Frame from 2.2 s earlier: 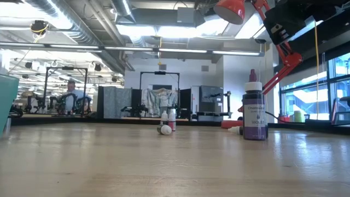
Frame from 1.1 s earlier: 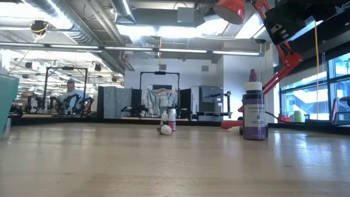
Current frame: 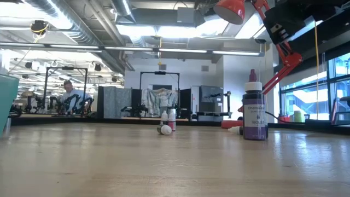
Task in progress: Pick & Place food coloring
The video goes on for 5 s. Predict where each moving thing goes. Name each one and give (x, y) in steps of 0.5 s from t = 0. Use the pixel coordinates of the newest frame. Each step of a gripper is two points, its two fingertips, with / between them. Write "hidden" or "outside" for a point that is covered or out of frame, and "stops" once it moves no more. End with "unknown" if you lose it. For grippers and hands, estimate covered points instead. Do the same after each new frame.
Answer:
small pale bottle with white cap: (165, 119) (165, 119) (165, 119) (165, 119) (165, 119) (165, 119) (165, 119) (165, 119) (165, 119) (165, 119) (157, 119)
robot's left gripper: outside (119, 52)/(121, 49) (160, 97)/(163, 96) (157, 116)/(159, 116) (163, 114)/(163, 115) (166, 114)/(165, 115) (165, 114)/(165, 115) (165, 114)/(165, 115) (164, 119)/(164, 120) (164, 120)/(164, 121) (158, 117)/(158, 118)
robot's right gripper: outside/(267, 15) outside/(263, 16) (282, 4)/(264, 20) (282, 5)/(265, 21) stops

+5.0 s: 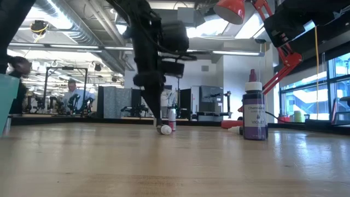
small pale bottle with white cap: (157, 119) (130, 86) hidden hidden hidden hidden hidden hidden hidden hidden hidden
robot's left gripper: (158, 117)/(158, 118) (133, 81)/(132, 78) outside outside outside outside outside outside outside outside outside

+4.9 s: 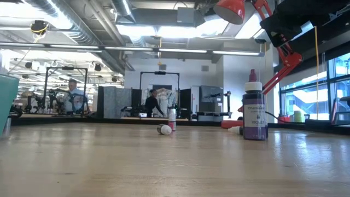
small pink food coloring bottle: (172, 120) (172, 120) (172, 120) (172, 120) (172, 120) (172, 120) (173, 120) (175, 99) hidden hidden hidden
robot's left gripper: outside (103, 36)/(100, 32) (172, 47)/(172, 43) (179, 66)/(181, 62) (177, 105)/(180, 106) (173, 118)/(176, 119) (172, 120)/(172, 120) (174, 103)/(174, 103) (156, 58)/(155, 55) outside outside
robot's right gripper: (277, 10)/(261, 25) (277, 10)/(261, 25) (277, 11)/(261, 25) (278, 14)/(262, 28) (273, 20)/(259, 32) (273, 20)/(259, 33) (273, 20)/(259, 33) (273, 21)/(259, 33) (273, 21)/(259, 34) (273, 21)/(259, 33) (260, 25)/(250, 35)

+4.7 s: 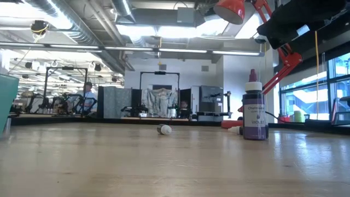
robot's left gripper: outside outside outside outside outside outside outside outside outside outside (118, 55)/(115, 54)
robot's right gripper: (271, 19)/(258, 31) (255, 24)/(246, 33) (245, 29)/(239, 38) (245, 29)/(239, 38) (245, 29)/(239, 38) (245, 29)/(239, 38) (245, 29)/(239, 38) (245, 29)/(239, 38) (245, 29)/(239, 38) (245, 28)/(238, 37) (243, 23)/(237, 32)

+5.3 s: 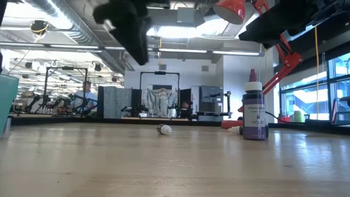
small dark bottle with white cap: (164, 130) (164, 130) (164, 130) (166, 130) (168, 130) (169, 130) (172, 122) (181, 88) (178, 77) (176, 65) (176, 58)
robot's left gripper: (145, 63)/(141, 65) (186, 72)/(178, 77) (173, 113)/(163, 116) (168, 125)/(157, 128) (168, 133)/(157, 135) (169, 133)/(160, 135) (165, 134)/(163, 135) (186, 86)/(183, 85) (181, 23)/(178, 19) (168, 55)/(165, 53) (181, 70)/(179, 69)
robot's right gripper: (245, 29)/(238, 37) (251, 37)/(244, 46) (253, 41)/(246, 50) (254, 44)/(247, 52) (254, 44)/(247, 52) (254, 44)/(247, 52) (255, 45)/(248, 53) (269, 47)/(260, 58) (266, 30)/(257, 43) (231, 2)/(223, 16) (195, 11)/(191, 24)

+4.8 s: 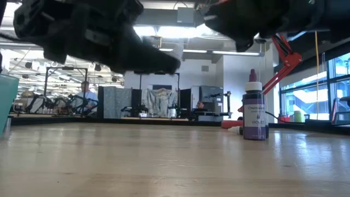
small dark bottle with white cap: (174, 59) (178, 57) (181, 52) (183, 46) (183, 41) (183, 37) (183, 42) (187, 70) (195, 93) (201, 109) (205, 117)
large violet food coloring bottle: (254, 108) (254, 108) (254, 108) (254, 108) (254, 108) (254, 108) (254, 108) (254, 108) (259, 108) (269, 109) (273, 109)
robot's left gripper: (178, 63)/(175, 61) (184, 61)/(182, 59) (184, 61)/(182, 59) (186, 46)/(185, 43) (187, 44)/(185, 40) (187, 40)/(184, 36) (184, 68)/(180, 63) (175, 82)/(175, 79) (171, 82)/(172, 80) stops
robot's right gripper: (210, 10)/(205, 22) (189, 10)/(186, 23) (190, 6)/(186, 24) (186, 13)/(181, 33) (174, 21)/(173, 31) (174, 26)/(173, 30) (174, 28)/(174, 32) (179, 62)/(180, 65) (184, 83)/(186, 85) (190, 100)/(192, 101) (194, 110)/(196, 110)

